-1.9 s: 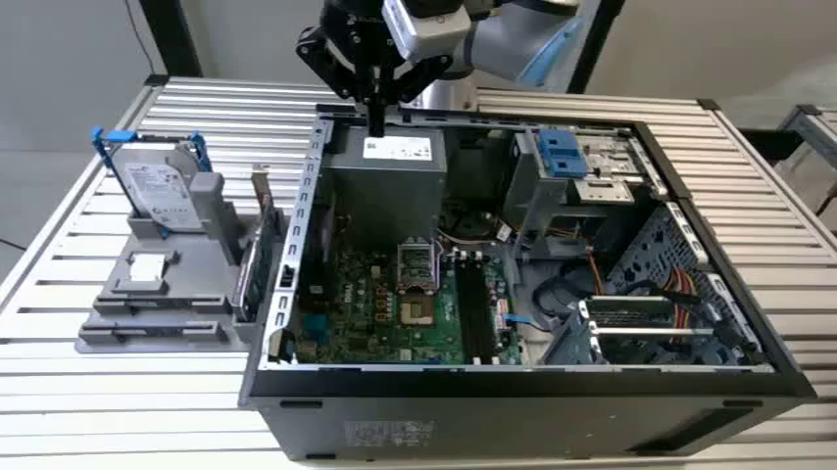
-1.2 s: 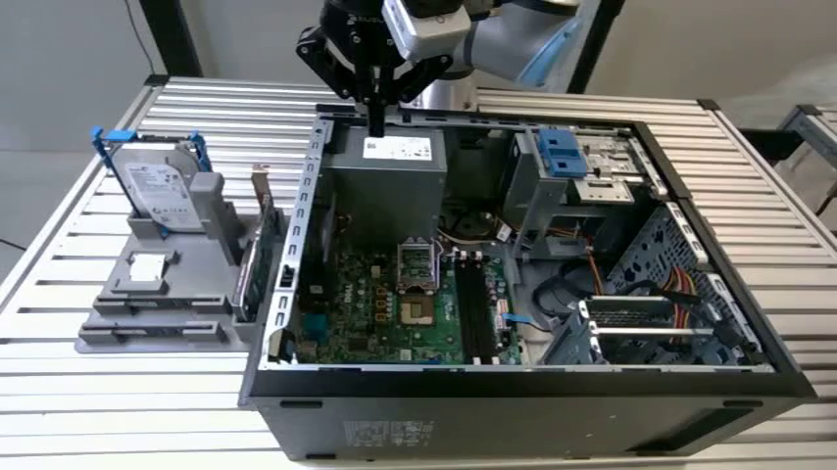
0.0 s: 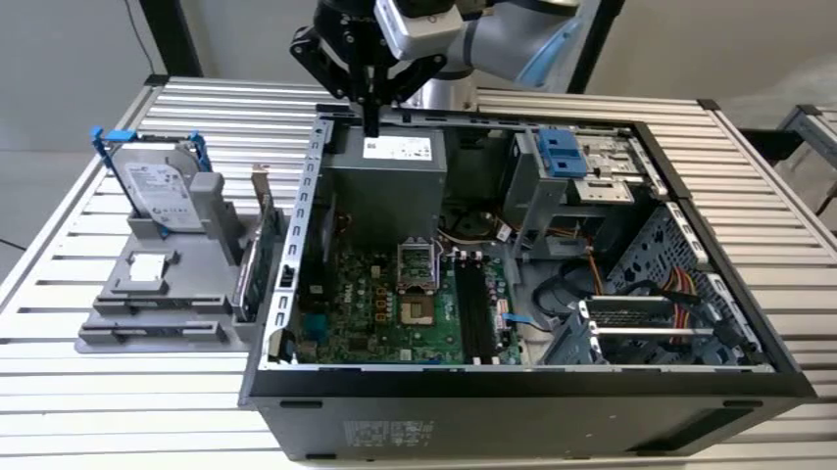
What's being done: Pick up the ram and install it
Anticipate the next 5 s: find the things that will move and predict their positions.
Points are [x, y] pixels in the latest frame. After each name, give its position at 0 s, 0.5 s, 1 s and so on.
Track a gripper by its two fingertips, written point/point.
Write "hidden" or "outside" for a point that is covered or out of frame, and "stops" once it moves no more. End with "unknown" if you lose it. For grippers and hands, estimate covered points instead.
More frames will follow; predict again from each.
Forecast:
gripper: [374, 131]/[374, 131] [370, 131]/[370, 131] [366, 131]/[366, 131] [362, 131]/[362, 131] [361, 131]/[361, 131] [360, 131]/[360, 131] [358, 131]/[358, 131] [352, 130]/[352, 130] [346, 130]/[346, 130] [341, 130]/[341, 130] [336, 130]/[336, 130]

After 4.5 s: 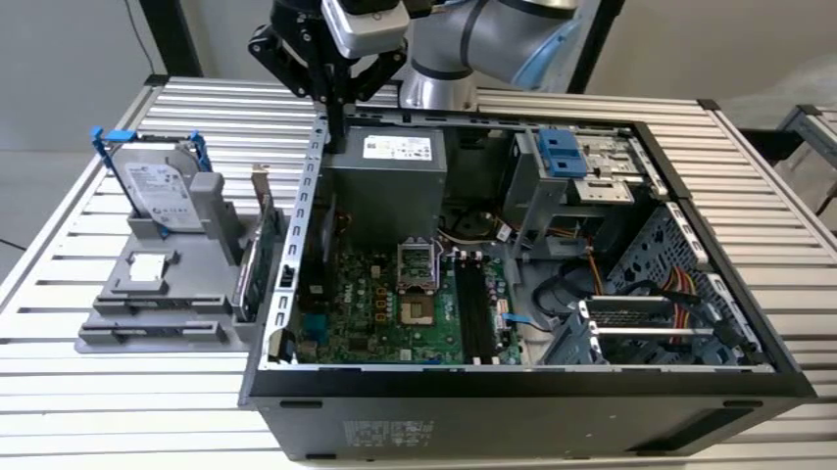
gripper: [341, 130]/[341, 130] [336, 130]/[336, 130] [333, 130]/[333, 130] [331, 130]/[331, 130] [330, 130]/[330, 130] [328, 130]/[328, 130] [326, 130]/[326, 130] [323, 130]/[323, 130] [318, 129]/[318, 129] [313, 129]/[313, 129] [308, 129]/[308, 129]

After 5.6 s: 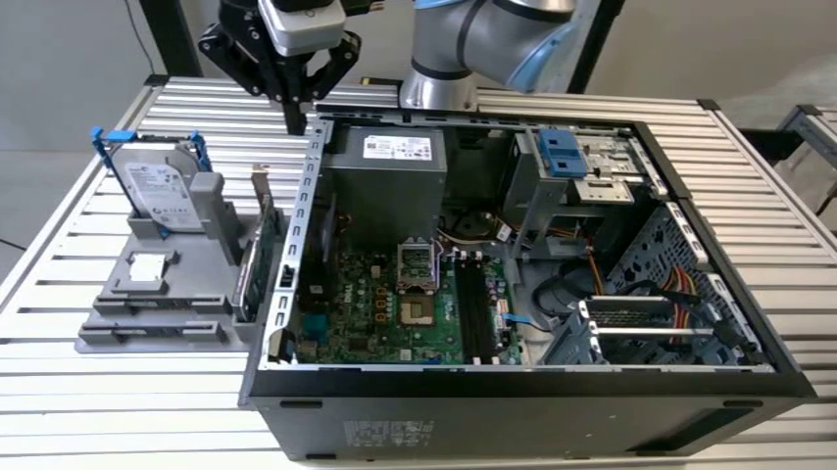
gripper: [301, 129]/[301, 129] [294, 129]/[294, 129] [285, 129]/[285, 129] [274, 128]/[274, 128] [266, 128]/[266, 128] [260, 128]/[260, 128] [254, 128]/[254, 128] [245, 127]/[245, 127] [237, 127]/[237, 127] [230, 127]/[230, 127] [223, 127]/[223, 127]

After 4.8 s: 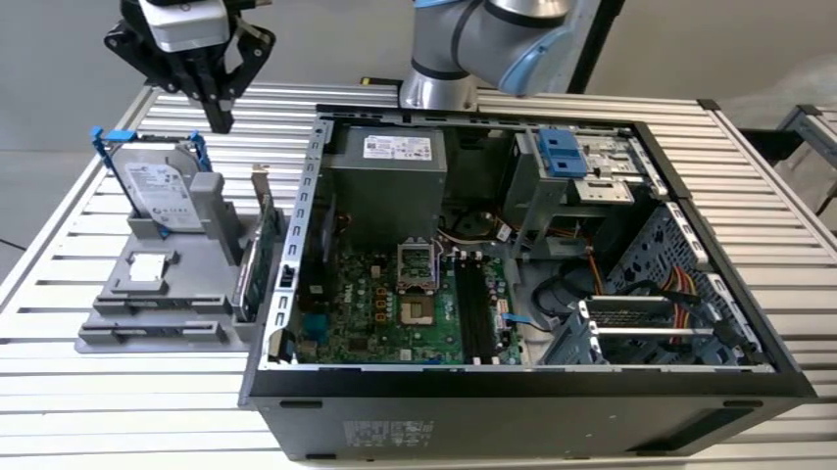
gripper: [226, 127]/[226, 127] [219, 127]/[219, 127] [210, 126]/[210, 126] [202, 126]/[202, 126] [195, 126]/[195, 126] [188, 126]/[188, 126] [180, 126]/[180, 126] [173, 125]/[173, 125] [165, 125]/[165, 125] [157, 125]/[157, 125] [149, 125]/[149, 125]

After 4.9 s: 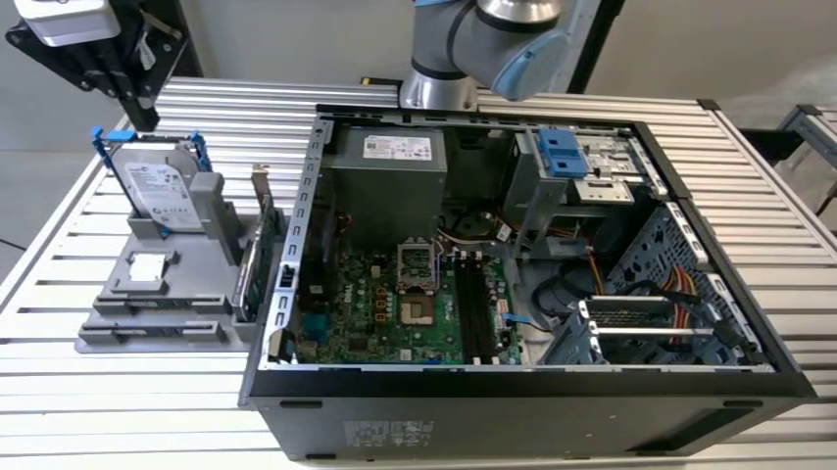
gripper: [150, 125]/[150, 125] [145, 124]/[145, 124] [138, 124]/[138, 124] [131, 124]/[131, 124] [126, 124]/[126, 124] [125, 124]/[125, 124] [124, 126]/[124, 126] [122, 129]/[122, 129] [120, 133]/[120, 133] stops

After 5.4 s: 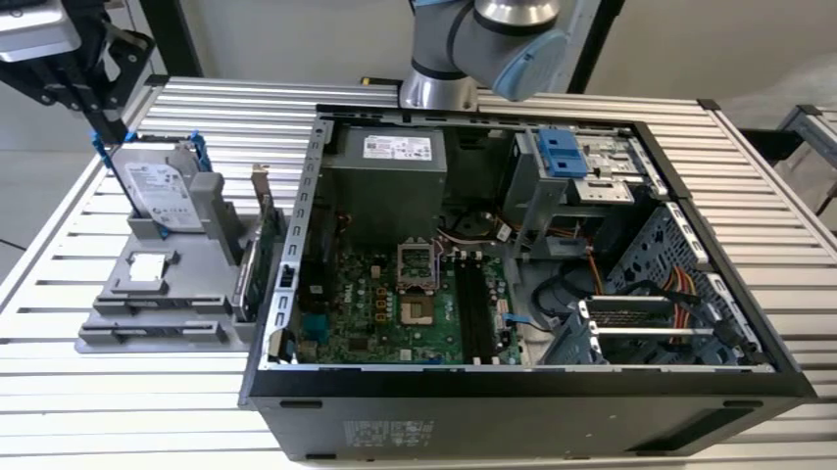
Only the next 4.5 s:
gripper: [117, 137]/[117, 137] [117, 138]/[117, 138] [116, 139]/[116, 139] [116, 141]/[116, 141] [115, 142]/[115, 142] [114, 143]/[114, 143] [113, 145]/[113, 145] [112, 148]/[112, 148] stops

